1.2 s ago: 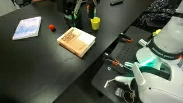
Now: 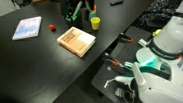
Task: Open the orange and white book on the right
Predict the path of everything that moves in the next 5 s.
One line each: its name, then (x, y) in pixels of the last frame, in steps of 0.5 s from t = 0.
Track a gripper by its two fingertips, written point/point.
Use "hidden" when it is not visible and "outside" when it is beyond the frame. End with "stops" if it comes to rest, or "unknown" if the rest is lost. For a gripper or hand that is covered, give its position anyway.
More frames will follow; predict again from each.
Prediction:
orange and white book: (76, 42) (76, 42) (76, 42) (76, 42) (76, 42) (76, 42) (76, 41) (76, 40) (75, 40) (75, 42) (72, 46)
gripper: (86, 20)/(72, 26) (87, 25)/(77, 31) (89, 27)/(80, 31) (90, 27)/(82, 30) (89, 33)/(81, 35) (87, 34)/(78, 36) (84, 32)/(76, 34) (79, 28)/(70, 32) (71, 29)/(61, 33) (64, 38)/(49, 41) (61, 49)/(45, 54)

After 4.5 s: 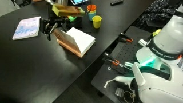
orange and white book: (75, 42) (72, 46) (69, 49) (68, 51) (68, 51) (68, 51) (67, 51) (67, 50) (67, 50) stops
gripper: (64, 37)/(50, 40) (60, 49)/(44, 54) (71, 39)/(60, 43) (83, 31)/(74, 35) (88, 33)/(78, 36) (90, 34)/(81, 37) (90, 37)/(81, 39) (89, 37)/(79, 40) (86, 38)/(77, 41) (80, 39)/(70, 43) (76, 44)/(65, 49)

